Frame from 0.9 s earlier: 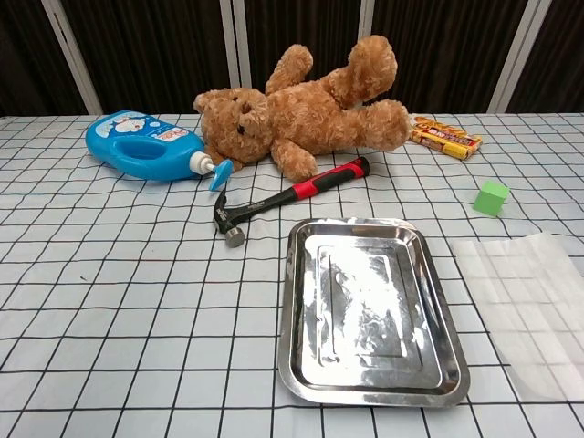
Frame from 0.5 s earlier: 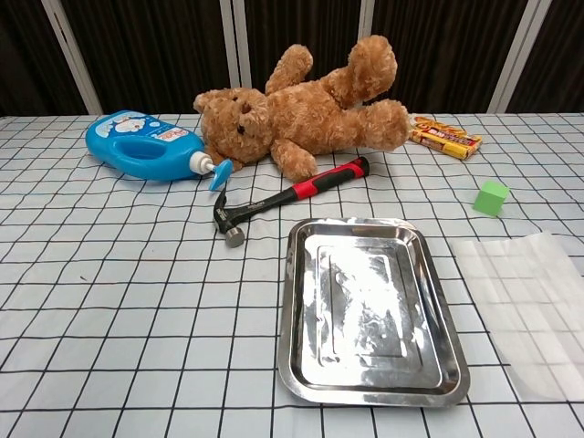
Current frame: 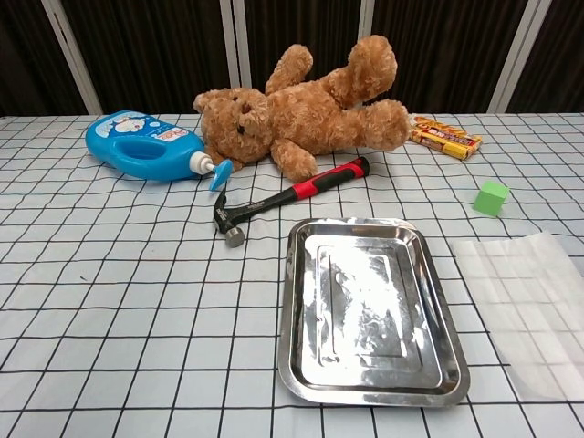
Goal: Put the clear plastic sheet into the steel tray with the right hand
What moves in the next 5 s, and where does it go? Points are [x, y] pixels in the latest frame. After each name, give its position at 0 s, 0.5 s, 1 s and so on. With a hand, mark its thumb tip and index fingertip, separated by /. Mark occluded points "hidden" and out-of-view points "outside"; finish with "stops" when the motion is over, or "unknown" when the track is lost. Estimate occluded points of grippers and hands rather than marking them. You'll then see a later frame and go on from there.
translucent plastic sheet: [541, 313] [541, 313] [541, 313] [541, 313] [541, 313] [542, 312] [541, 310] [535, 307] [522, 298] [510, 279] [453, 236]
right robot hand: outside outside outside outside outside outside outside outside [582, 353]/[568, 318] [574, 311]/[572, 301] [501, 217]/[502, 206]

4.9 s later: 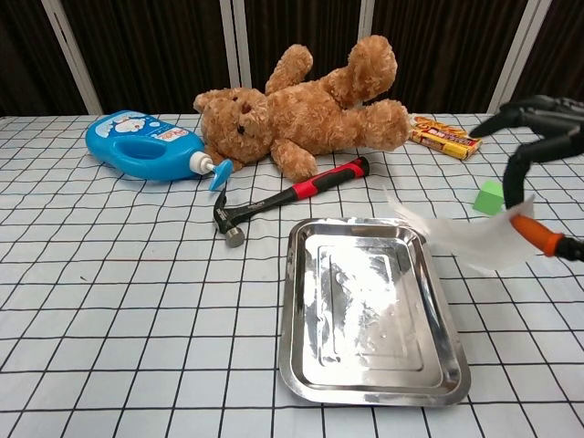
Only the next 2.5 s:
translucent plastic sheet: [469, 235] [349, 238] [394, 306] [381, 299] [370, 293] [371, 293]
right robot hand: [514, 219]/[515, 209] [418, 201]/[420, 189] [470, 324]/[470, 317] [448, 320]/[447, 313] [431, 318]/[427, 308] [437, 318]/[424, 304]

